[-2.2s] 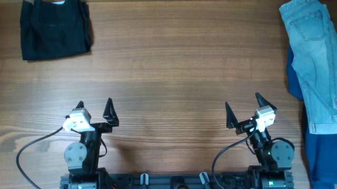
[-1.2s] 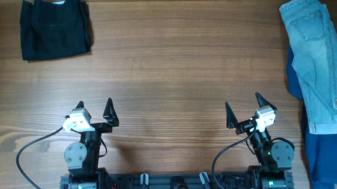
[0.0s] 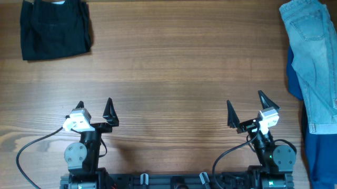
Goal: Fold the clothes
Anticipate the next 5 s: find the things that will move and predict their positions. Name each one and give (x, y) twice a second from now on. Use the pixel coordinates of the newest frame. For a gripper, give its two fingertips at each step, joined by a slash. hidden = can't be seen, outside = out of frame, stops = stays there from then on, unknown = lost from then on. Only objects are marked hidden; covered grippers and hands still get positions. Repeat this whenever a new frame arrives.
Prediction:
light blue denim shorts: (318, 66) (318, 66) (318, 66) (318, 66) (318, 66) (318, 66) (318, 66) (290, 65) (256, 64) (213, 70) (204, 74)
robot's left gripper: (83, 101)/(109, 99) (80, 97)/(107, 94) (82, 78)/(108, 72) (92, 78)/(115, 69) (97, 85)/(119, 76) (101, 82)/(122, 73) (105, 81)/(125, 72) (106, 78)/(127, 69) (110, 76)/(130, 67) (97, 78)/(116, 67) (92, 77)/(110, 65)
robot's right gripper: (229, 101)/(257, 91) (232, 83)/(262, 72) (228, 43)/(256, 35) (221, 44)/(245, 35) (273, 19)/(301, 25) (325, 52)/outside (323, 64)/outside (332, 64)/(332, 64) (233, 33)/(233, 33) (156, 81)/(156, 81) (204, 66)/(227, 66)

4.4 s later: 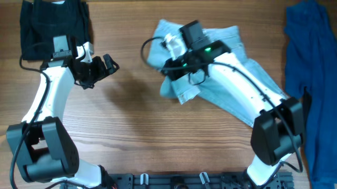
light blue denim shorts: (215, 69) (206, 73) (198, 75) (201, 69) (213, 57) (213, 57) (211, 56) (196, 56) (150, 59) (151, 59) (155, 59)
robot's left gripper: (100, 78)/(118, 67) (92, 77)/(110, 65) (101, 73)/(121, 64) (100, 67)/(121, 59) (123, 38)/(145, 37) (145, 42)/(165, 44) (153, 42)/(163, 43) (131, 49)/(131, 49) (86, 62)/(86, 62) (86, 63)/(86, 63) (79, 78)/(80, 78)
robot's right gripper: (162, 73)/(163, 73) (186, 63)/(206, 60) (218, 81)/(238, 85) (235, 62)/(235, 62) (240, 30)/(258, 38) (231, 32)/(252, 40) (225, 41)/(246, 48) (223, 42)/(240, 49) (189, 65)/(206, 67) (183, 87)/(183, 87) (224, 86)/(224, 86)

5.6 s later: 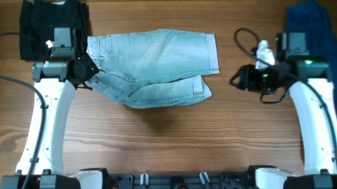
robot's left gripper: (82, 72)/(82, 72) (82, 71)/(83, 71) (82, 72)/(83, 71) (83, 72)/(83, 71) (83, 72)/(83, 72) (76, 82)/(77, 82) (78, 60)/(78, 60) (82, 46)/(83, 46) (74, 57)/(94, 42) (92, 79)/(110, 68) (92, 80)/(111, 69)
robot's right gripper: (231, 82)/(243, 85) (200, 94)/(212, 93) (197, 89)/(205, 89) (191, 89)/(198, 88) (198, 94)/(199, 94) (225, 98)/(225, 98) (222, 61)/(222, 61) (214, 45)/(215, 45) (199, 45)/(219, 46) (194, 55)/(209, 56) (194, 58)/(210, 59)

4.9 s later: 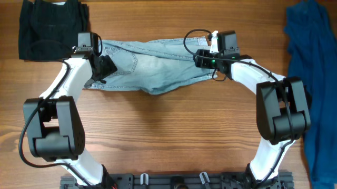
light blue denim shorts: (146, 66) (146, 66) (147, 65) (149, 64) (149, 64) (148, 65) (148, 66) (148, 69) (149, 73) stops
robot's left gripper: (92, 80)/(111, 69) (92, 80)/(111, 69) (92, 79)/(111, 68) (92, 79)/(111, 69) (92, 79)/(111, 68) (92, 79)/(111, 68) (92, 79)/(111, 68) (92, 80)/(111, 68) (93, 81)/(112, 70) (63, 70)/(84, 57) (80, 71)/(101, 64)
robot's right gripper: (194, 58)/(209, 59) (198, 56)/(211, 57) (201, 55)/(201, 55) (199, 29)/(200, 29) (201, 50)/(221, 57) (207, 63)/(220, 65) (208, 61)/(211, 61) (215, 71)/(216, 71) (204, 78)/(225, 80) (198, 67)/(212, 68) (197, 67)/(211, 68)

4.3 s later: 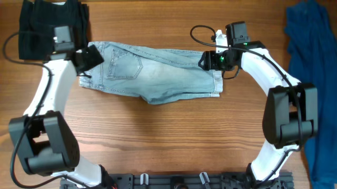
light blue denim shorts: (149, 73) (150, 73) (150, 73) (149, 74) (139, 74) (149, 71) (160, 69) (164, 72) (167, 75) (166, 72) (154, 62)
robot's left gripper: (74, 70)/(96, 57) (75, 65)/(97, 58) (80, 69)/(100, 63) (97, 72)/(98, 72) (85, 67)/(86, 67) (107, 46)/(108, 46) (161, 53)/(162, 53) (166, 63)/(178, 62) (144, 74)/(168, 73) (137, 88)/(159, 88) (113, 52)/(135, 55)
robot's right gripper: (199, 64)/(213, 64) (196, 67)/(211, 68) (197, 67)/(211, 68) (198, 67)/(211, 68) (203, 63)/(204, 63) (193, 69)/(193, 69) (190, 73)/(190, 73) (214, 35)/(214, 35) (221, 40)/(224, 41) (221, 40)/(226, 41) (222, 41)/(227, 42)

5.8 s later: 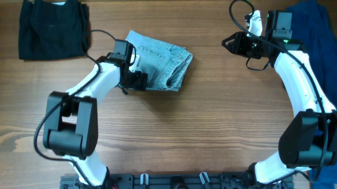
light blue denim shorts: (154, 62) (136, 30) (129, 29) (126, 29) (123, 28) (116, 24) (82, 11) (28, 20) (24, 32) (37, 32) (38, 32)
robot's left gripper: (124, 82)/(145, 85) (104, 48)/(126, 48) (125, 39)/(150, 44) (144, 44)/(165, 50) (141, 36)/(153, 40) (138, 36)/(140, 37) outside outside (16, 17)/(18, 16) (73, 7)/(99, 9) (75, 16)/(102, 14)
robot's right gripper: (223, 43)/(228, 44) (223, 43)/(228, 45) (223, 43)/(228, 44) (223, 44)/(228, 46) (223, 44)/(228, 46) (223, 44)/(228, 46) (223, 44)/(228, 46) (222, 45)/(228, 46) (215, 46)/(221, 47) (215, 45)/(221, 46) (212, 44)/(228, 43)

